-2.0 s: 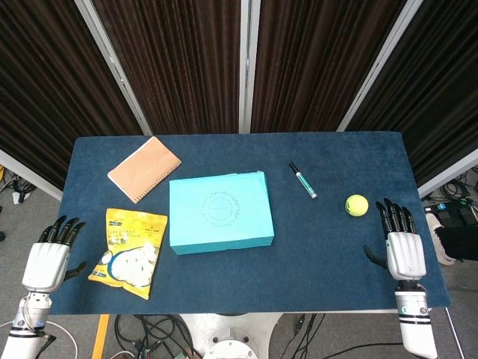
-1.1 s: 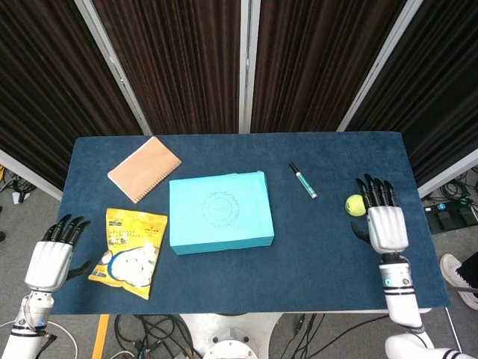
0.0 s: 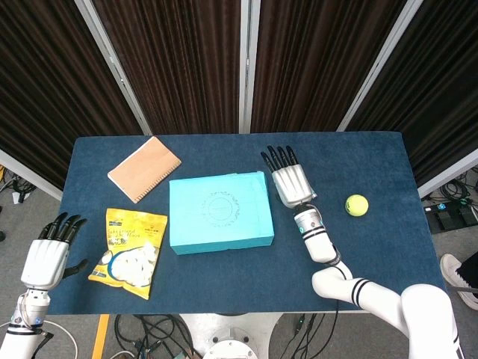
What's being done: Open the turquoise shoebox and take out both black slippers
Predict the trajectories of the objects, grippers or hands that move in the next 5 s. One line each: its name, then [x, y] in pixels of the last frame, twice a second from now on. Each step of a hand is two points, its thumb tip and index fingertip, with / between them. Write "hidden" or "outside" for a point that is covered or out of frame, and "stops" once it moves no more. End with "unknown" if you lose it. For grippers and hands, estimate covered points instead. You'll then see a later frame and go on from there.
turquoise shoebox: [220, 212] [220, 213] [211, 216] [207, 218] [207, 218] [207, 218] [206, 218] [203, 218] [200, 218] [203, 215] [207, 209]
left robot hand: [87, 260]/[86, 220] [87, 262]/[86, 221] [88, 261]/[88, 221] [89, 263]/[88, 222] [91, 263]/[90, 223] [90, 263]/[89, 222] [90, 263]/[89, 222] [90, 263]/[90, 222] [90, 263]/[91, 222] [94, 263]/[95, 223] [97, 263]/[97, 223]
right robot hand: [278, 187]/[262, 153] [267, 196]/[252, 160] [259, 208]/[246, 173] [252, 223]/[237, 190] [261, 213]/[249, 182] [255, 214]/[239, 184] [251, 217]/[233, 186] [250, 220]/[233, 194] [252, 220]/[239, 200] [260, 216]/[253, 196] [267, 206]/[266, 186]

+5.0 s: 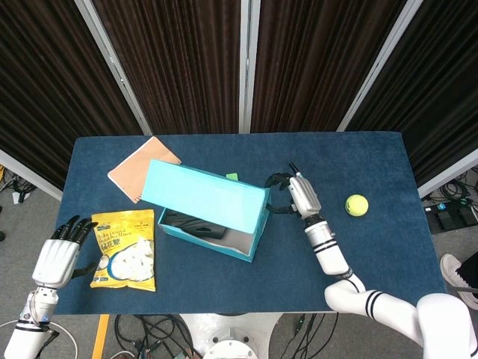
turquoise shoebox: [207, 209] [217, 191] [227, 181] [229, 183] stops
left robot hand: [97, 263]/[97, 223] [98, 263]/[98, 224] [98, 264]/[98, 224] [98, 264]/[98, 224] [97, 263]/[97, 224] [92, 262]/[93, 221] [87, 261]/[87, 220] [84, 262]/[84, 221] stops
right robot hand: [267, 206]/[266, 186] [271, 197]/[275, 177] [274, 184]/[288, 166] [291, 175]/[322, 134] [277, 180]/[291, 136] [254, 199]/[243, 166] [240, 206]/[226, 180] [243, 210]/[229, 186] [243, 212]/[228, 188] [240, 210]/[225, 187] [236, 212]/[221, 190]

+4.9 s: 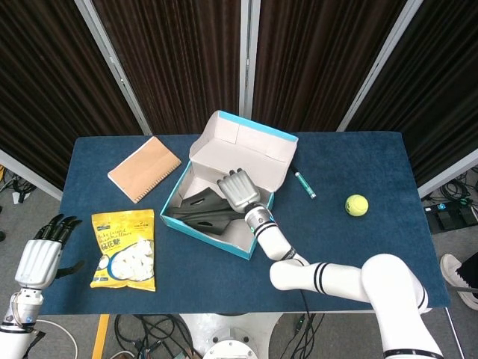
black slipper: [209, 202] [209, 202] [209, 201] [209, 202] [209, 202] [209, 201] [207, 201] [205, 197] [199, 185] [209, 171] [269, 186]
left robot hand: [83, 262]/[81, 221] [82, 262]/[81, 221] [82, 262]/[80, 221] [83, 262]/[82, 221] [83, 262]/[83, 221] [84, 263]/[83, 221] [84, 263]/[84, 222] [84, 263]/[84, 222] [86, 263]/[85, 222] [90, 261]/[89, 221] [97, 262]/[97, 221]
right robot hand: [236, 212]/[221, 190] [237, 213]/[222, 191] [237, 213]/[222, 191] [239, 212]/[225, 191] [238, 212]/[224, 191] [235, 211]/[222, 191] [232, 209]/[220, 193] [229, 204]/[218, 189] [228, 196]/[217, 181] [240, 187]/[234, 167] [298, 208]/[294, 190]

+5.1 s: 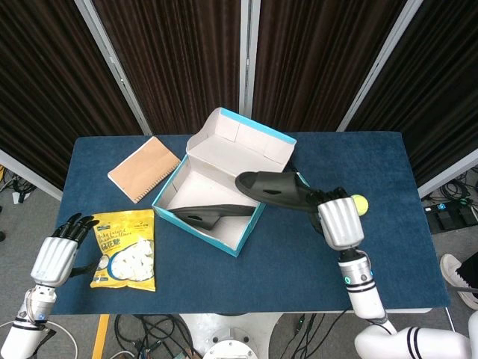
black slipper: [283, 191] [313, 214] [316, 224] [311, 238] [311, 247] [311, 263] stops
left robot hand: [99, 262]/[99, 221] [101, 263]/[102, 222] [102, 263]/[103, 223] [102, 263]/[103, 222] [102, 263]/[103, 222] [102, 263]/[104, 223] [99, 262]/[99, 222] [95, 261]/[95, 221] [91, 261]/[90, 221] stops
right robot hand: [311, 214]/[308, 197] [338, 235]/[335, 220] [340, 240]/[336, 223] [336, 249]/[330, 226] [329, 247]/[320, 215] [314, 230]/[305, 193] [254, 212]/[241, 177] [230, 220]/[215, 187] [228, 222]/[214, 193] [226, 220]/[215, 200] [225, 217]/[217, 200]

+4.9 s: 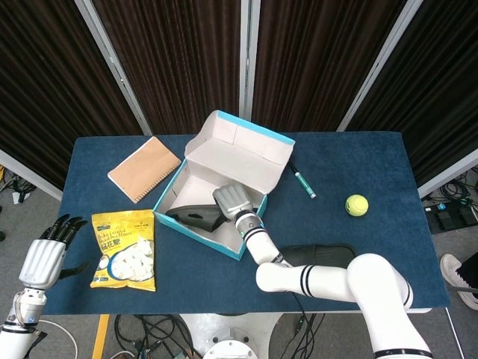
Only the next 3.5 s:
black slipper: [206, 215] [204, 202] [218, 183] [282, 201] [309, 220] [313, 221] [313, 227] [312, 227]
left robot hand: [87, 263]/[87, 221] [89, 262]/[88, 221] [93, 261]/[92, 220] [98, 261]/[98, 220] [101, 263]/[102, 222] [103, 263]/[106, 223] stops
right robot hand: [226, 219]/[217, 203] [225, 207]/[217, 190] [244, 192]/[237, 170] [305, 212]/[299, 190] [331, 230]/[326, 209] [334, 226]/[329, 199] [336, 220]/[331, 172] [346, 223]/[350, 167]

